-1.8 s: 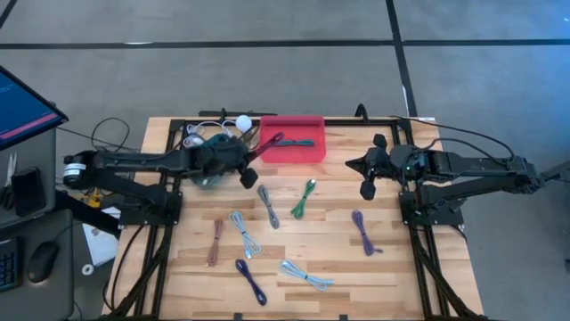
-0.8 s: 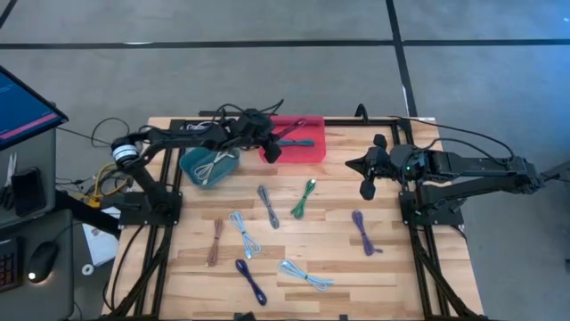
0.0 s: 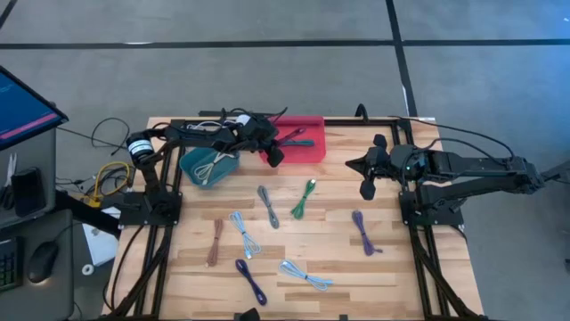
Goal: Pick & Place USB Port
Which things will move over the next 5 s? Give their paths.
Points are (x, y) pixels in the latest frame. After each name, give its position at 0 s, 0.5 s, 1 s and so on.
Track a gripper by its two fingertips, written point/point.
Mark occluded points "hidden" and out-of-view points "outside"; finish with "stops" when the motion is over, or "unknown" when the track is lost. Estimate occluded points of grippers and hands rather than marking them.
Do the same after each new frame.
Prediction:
robot's left gripper: (279, 144)/(279, 144) (280, 143)/(280, 145) (286, 144)/(287, 145) (280, 153)/(280, 155) (262, 173)/(263, 175) (247, 183)/(247, 185) (241, 184)/(241, 185) stops
robot's right gripper: (346, 164)/(346, 164) (346, 164)/(346, 164) (346, 164)/(346, 164) (346, 164)/(346, 164) (345, 171)/(345, 171) (344, 170)/(344, 170) (336, 176)/(336, 176) (321, 179)/(321, 179) (313, 187)/(312, 183) (312, 192)/(310, 185) (308, 195)/(306, 188)

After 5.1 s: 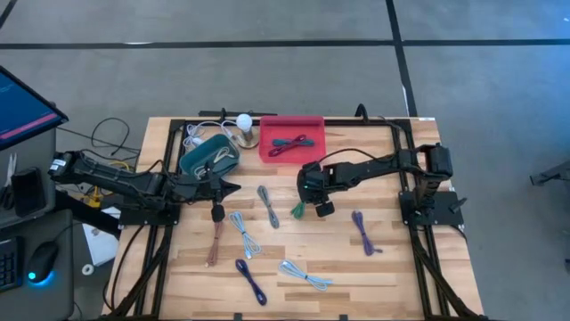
green cable bundle: (303, 200) (299, 198) (296, 195) (277, 187) (269, 177) (265, 174) (261, 176) (254, 181) (251, 181) (244, 176) (231, 166)
robot's left gripper: (241, 187)/(241, 187) (241, 187)/(241, 187) (241, 185)/(242, 186) (242, 171)/(243, 172) (243, 171)/(244, 174) (245, 174)/(246, 183) (246, 174)/(247, 183) (250, 179)/(250, 187) (251, 180)/(251, 185) (250, 180)/(250, 180) (236, 165)/(236, 165)
robot's right gripper: (309, 197)/(306, 190) (307, 200)/(306, 195) (305, 191)/(305, 191) (290, 184)/(290, 184) (277, 178)/(277, 178) (272, 175)/(272, 175) (269, 174)/(269, 174) (255, 181)/(255, 181) (256, 180)/(256, 180) (259, 180)/(259, 179) (275, 175)/(275, 174)

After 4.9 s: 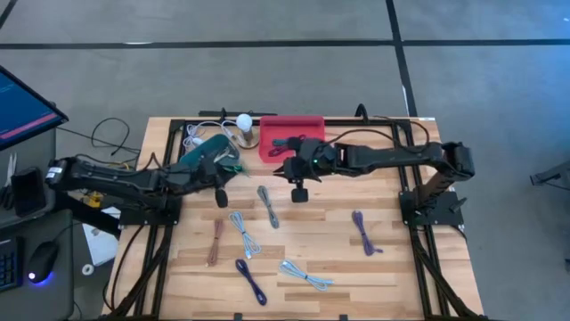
green cable bundle: (234, 169) (220, 157) (216, 155) (211, 152) (213, 157) (214, 161) (214, 162) stops
robot's left gripper: (241, 168)/(241, 169) (226, 159)/(226, 160) (215, 155)/(216, 155) (212, 159)/(213, 159) (212, 166)/(212, 167) (214, 164)/(217, 166) (218, 164)/(221, 166) (235, 167)/(236, 169) (239, 182)/(239, 184) (241, 188)/(241, 188) (241, 188)/(241, 189)
robot's right gripper: (273, 175)/(273, 174) (278, 180)/(278, 179) (304, 178)/(304, 178) (328, 183)/(328, 183) (331, 185)/(331, 185) (331, 185)/(331, 185) (336, 176)/(336, 176) (347, 175)/(347, 175) (347, 176)/(347, 176) (352, 168)/(352, 168) (358, 186)/(358, 186)

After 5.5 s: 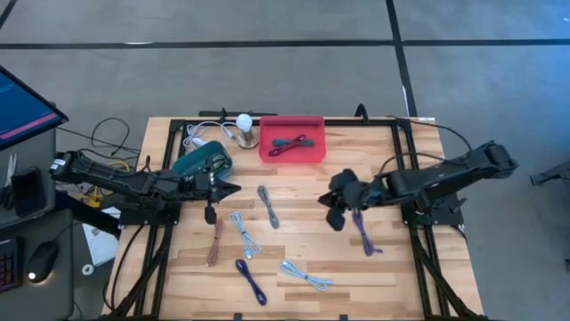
gray cable bundle: (268, 206) (268, 206) (268, 206) (268, 206) (268, 206) (266, 206) (274, 189) (286, 160) (292, 145) (289, 132) (291, 130)
robot's right gripper: (319, 202)/(320, 200) (292, 213)/(295, 207) (277, 218)/(281, 211) (271, 220)/(276, 212) (272, 220)/(275, 215) (276, 215)/(276, 214) (284, 199)/(284, 199) (301, 173)/(301, 173) (307, 147)/(307, 147) (303, 136)/(303, 136) (303, 135)/(303, 135)

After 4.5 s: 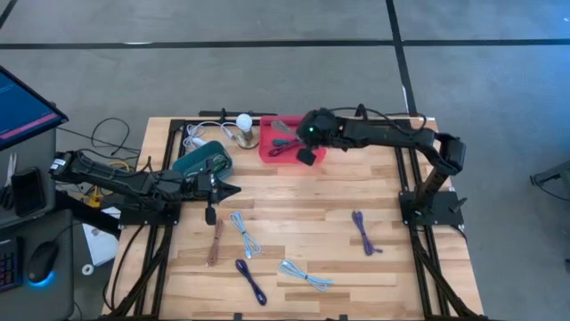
robot's right gripper: (303, 136)/(303, 136) (303, 135)/(303, 135) (301, 143)/(301, 143) (298, 142)/(299, 142) (296, 140)/(297, 138) (313, 149)/(313, 149) (333, 162)/(333, 162) (353, 173)/(353, 173) (373, 187)/(373, 187) (372, 207)/(372, 207) (372, 214)/(376, 211)

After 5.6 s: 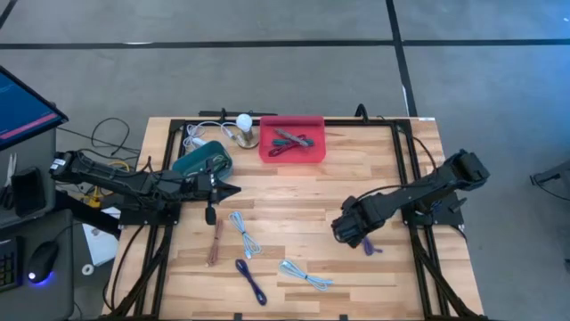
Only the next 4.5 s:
light purple cable bundle: (364, 234) (364, 234) (360, 237) (349, 218) (337, 199) (326, 180) (301, 175) (273, 170) (256, 169) (247, 171)
robot's left gripper: (241, 189)/(241, 190) (241, 189)/(241, 190) (241, 189)/(241, 190) (241, 189)/(241, 190) (241, 182)/(241, 183) (240, 167)/(241, 170) (239, 164)/(242, 171) stops
robot's right gripper: (361, 227)/(367, 220) (359, 235)/(365, 229) (361, 237)/(363, 234) (361, 229)/(361, 229) (351, 201)/(351, 201) (326, 181)/(326, 181) (302, 179)/(302, 179) (268, 174)/(268, 174) (249, 172)/(249, 172) (243, 173)/(243, 173)

